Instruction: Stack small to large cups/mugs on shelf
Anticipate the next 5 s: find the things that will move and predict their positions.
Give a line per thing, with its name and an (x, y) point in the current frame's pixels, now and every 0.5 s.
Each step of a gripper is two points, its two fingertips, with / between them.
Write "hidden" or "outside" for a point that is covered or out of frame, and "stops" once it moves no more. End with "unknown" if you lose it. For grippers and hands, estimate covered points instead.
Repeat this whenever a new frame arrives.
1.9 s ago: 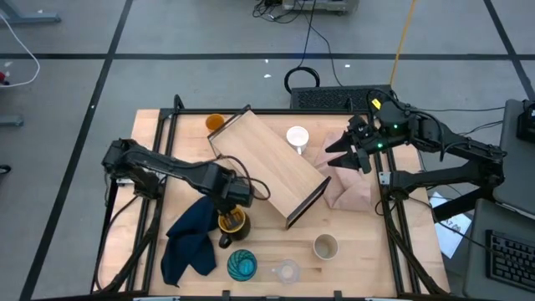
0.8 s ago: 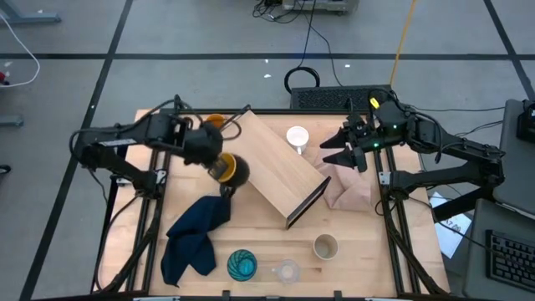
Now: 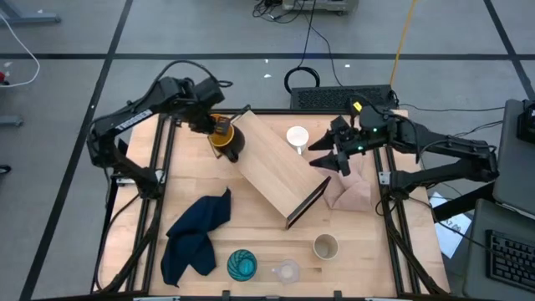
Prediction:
robot's left gripper: (212, 132)/(212, 132) (211, 131)/(211, 131) (212, 126)/(213, 126) (212, 126)/(212, 127) (211, 127)/(213, 127) (209, 128)/(211, 128) (212, 130)/(214, 130) (211, 129)/(219, 129) (211, 132)/(221, 133) (210, 138)/(219, 138) (217, 173)/(224, 177)
robot's right gripper: (309, 163)/(308, 150) (298, 170)/(297, 156) (293, 171)/(293, 157) (293, 171)/(293, 157) (294, 171)/(294, 158) (294, 172)/(294, 158) (294, 174)/(294, 161) (295, 177)/(294, 163) (295, 177)/(294, 163) (295, 181)/(296, 168) (294, 180)/(293, 167)

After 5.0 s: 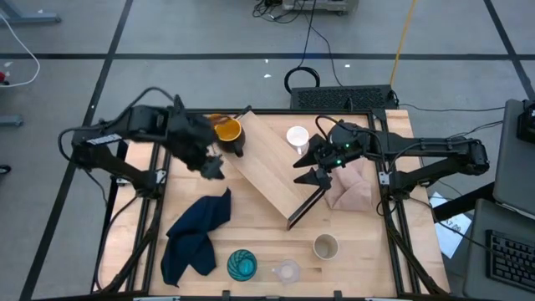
teal translucent tumbler: (242, 265) (242, 265) (242, 265) (242, 265) (242, 265) (242, 265) (244, 260) (248, 252) (266, 226) (286, 221) (294, 220)
robot's left gripper: (217, 173)/(224, 177) (227, 205)/(233, 213) (229, 231)/(234, 241) (232, 240)/(237, 250) (233, 244)/(238, 254) (232, 248)/(237, 259) (236, 251)/(237, 251) (236, 250)/(236, 250) (255, 205)/(255, 205) (272, 199)/(272, 199) (275, 205)/(275, 205)
robot's right gripper: (294, 180)/(293, 167) (293, 180)/(293, 167) (293, 180)/(293, 167) (293, 180)/(294, 168) (294, 181)/(294, 169) (294, 181)/(294, 170) (294, 181)/(294, 170) (299, 183)/(297, 171) (320, 191)/(313, 178) (331, 218)/(316, 206) (324, 236)/(310, 227)

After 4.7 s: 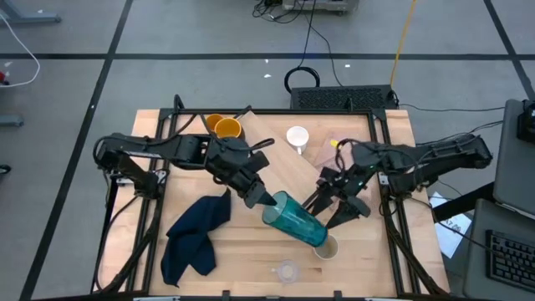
teal translucent tumbler: (294, 219) (294, 221) (294, 223) (294, 224) (294, 224) (295, 224) (294, 221) (287, 204) (278, 149) (277, 125) (271, 113)
robot's left gripper: (275, 203)/(275, 203) (275, 206)/(275, 206) (277, 204)/(277, 204) (276, 207)/(276, 207) (276, 206)/(276, 207) (275, 205)/(276, 207) (267, 202)/(270, 206) (245, 185)/(247, 189) (223, 158)/(222, 162) (210, 140)/(208, 145) (211, 135)/(208, 140)
robot's right gripper: (326, 227)/(312, 217) (326, 239)/(310, 232) (320, 242)/(306, 235) (321, 242)/(305, 236) (320, 241)/(306, 236) (320, 242)/(307, 237) (321, 242)/(308, 237) (310, 222)/(297, 216) (292, 172)/(282, 164) (281, 149)/(277, 135) (272, 136)/(275, 121)

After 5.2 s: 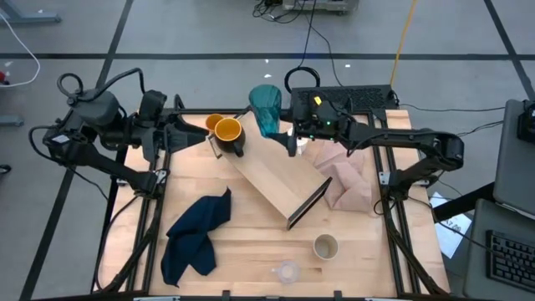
teal translucent tumbler: (267, 110) (261, 112) (255, 113) (257, 111) (254, 114) (253, 116) (254, 116) (255, 117) (257, 119) stops
robot's left gripper: (210, 132)/(207, 137) (208, 137)/(203, 142) (210, 144)/(204, 150) (209, 146)/(204, 152) (209, 147)/(204, 153) (209, 147)/(204, 153) (209, 148)/(204, 153) (209, 148)/(204, 153) (208, 151)/(203, 156) stops
robot's right gripper: (266, 131)/(271, 116) (259, 130)/(265, 115) (257, 132)/(263, 117) (258, 129)/(264, 116) (254, 133)/(260, 120) (254, 134)/(260, 122) (254, 136)/(260, 122) stops

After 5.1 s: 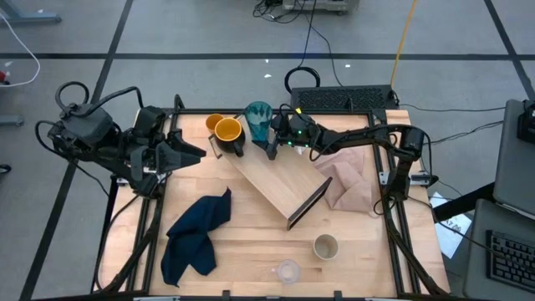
robot's right gripper: (252, 139)/(259, 123) (254, 140)/(262, 124) (257, 143)/(264, 127) (260, 143)/(266, 126) (267, 143)/(274, 126) (263, 143)/(271, 131) (261, 140)/(268, 129) (263, 150)/(267, 140) (266, 142)/(266, 142) (267, 134)/(267, 134) (264, 133)/(264, 133)

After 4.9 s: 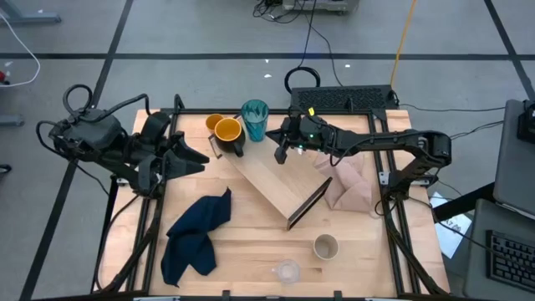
robot's left gripper: (211, 161)/(206, 168) (211, 161)/(206, 168) (211, 161)/(206, 168) (210, 168)/(207, 176) (209, 161)/(210, 169) (210, 153)/(212, 162) (208, 157)/(210, 165) (208, 156)/(210, 166) (208, 155)/(210, 165) (186, 150)/(192, 159) (187, 148)/(192, 158)
robot's right gripper: (265, 132)/(265, 132) (264, 132)/(264, 132) (264, 127)/(264, 127) (269, 144)/(269, 144) (299, 165)/(299, 165) (319, 175)/(319, 174) (327, 200)/(327, 193) (340, 232)/(340, 225) (346, 245)/(347, 237) (340, 239)/(342, 230) (334, 231)/(337, 222)

